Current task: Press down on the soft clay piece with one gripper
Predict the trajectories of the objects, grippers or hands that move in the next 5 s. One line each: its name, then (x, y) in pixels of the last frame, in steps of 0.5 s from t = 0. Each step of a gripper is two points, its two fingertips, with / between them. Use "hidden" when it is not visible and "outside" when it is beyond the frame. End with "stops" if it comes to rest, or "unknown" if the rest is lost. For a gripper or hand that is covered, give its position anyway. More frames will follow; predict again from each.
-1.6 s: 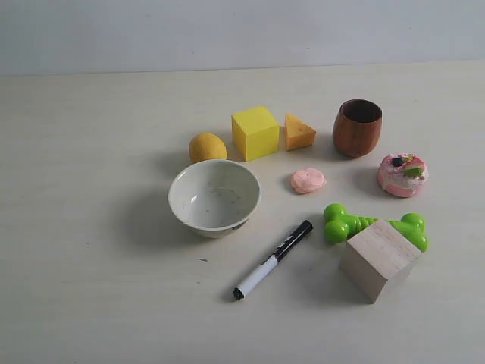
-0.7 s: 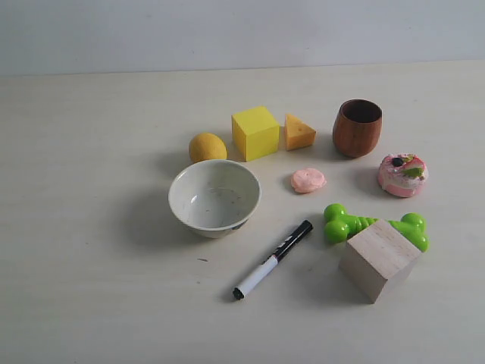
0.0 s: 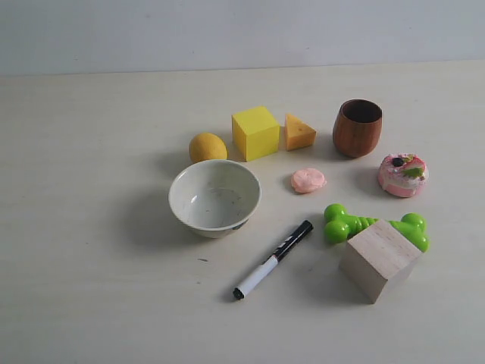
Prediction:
robot's right gripper: outside outside outside (432, 59)/(432, 60) (406, 24)/(406, 24) (333, 103)/(334, 103) (313, 158)/(313, 158) (306, 161)/(306, 161) (305, 162)/(306, 162) (308, 176)/(309, 176) (305, 173)/(305, 173)

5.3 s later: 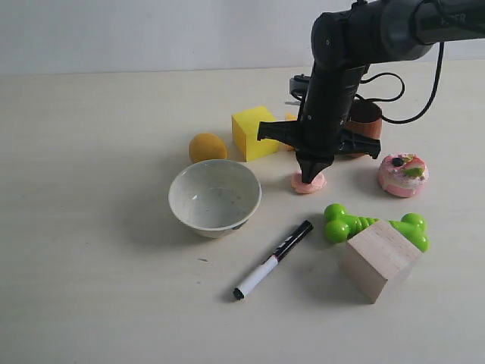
pink clay piece: (308, 181) (308, 182) (307, 183) (307, 183) (307, 183) (308, 183) (309, 180) (312, 171) (309, 176) (307, 179) (304, 179)
robot's right gripper: (305, 180)/(305, 180) (305, 188)/(305, 188) (305, 197)/(305, 197) (304, 198)/(305, 198) (304, 193)/(304, 193) (305, 188)/(305, 188) (306, 183)/(306, 183) (307, 174)/(307, 174) (295, 182)/(307, 184) (291, 181)/(310, 184) (297, 181)/(302, 182)

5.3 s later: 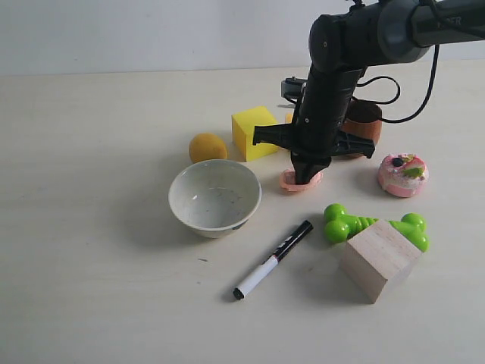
pink clay piece: (301, 178) (305, 179) (308, 180) (304, 179) (309, 179) (312, 179) (309, 178) (306, 177) (303, 177) (301, 177) (306, 177)
robot's right gripper: (297, 181)/(301, 182) (300, 182)/(300, 182) (287, 180)/(312, 184) (300, 183)/(300, 183) (294, 178)/(307, 180) (296, 181)/(312, 183) (299, 181)/(299, 181) (290, 180)/(307, 181) (295, 178)/(299, 178) (298, 180)/(299, 180) (286, 179)/(313, 181)

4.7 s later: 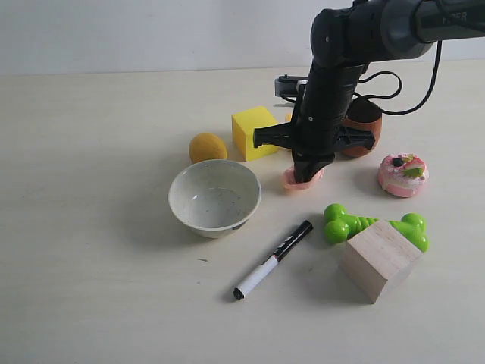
pink clay piece: (302, 177) (309, 177) (305, 179) (312, 180) (310, 180) (314, 183) (317, 185) (309, 180) stops
robot's right gripper: (296, 179)/(303, 180) (289, 179)/(311, 182) (303, 183)/(303, 183) (287, 182)/(318, 184) (301, 182)/(304, 182) (306, 183)/(319, 183) (303, 192)/(325, 193) (293, 183)/(314, 184) (301, 180)/(301, 180) (296, 153)/(297, 153) (317, 147)/(317, 147)

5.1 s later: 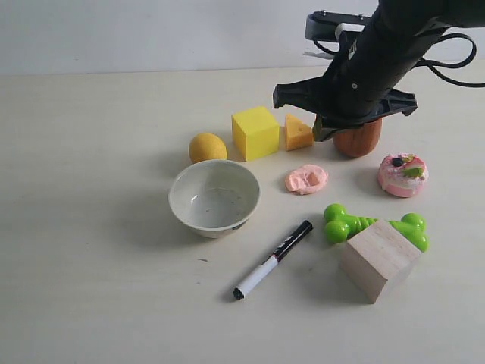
robot's right gripper: (316, 138)/(316, 138) (316, 120)/(316, 120) (328, 126)/(328, 126) (409, 65)/(410, 65) outside outside outside outside outside outside outside

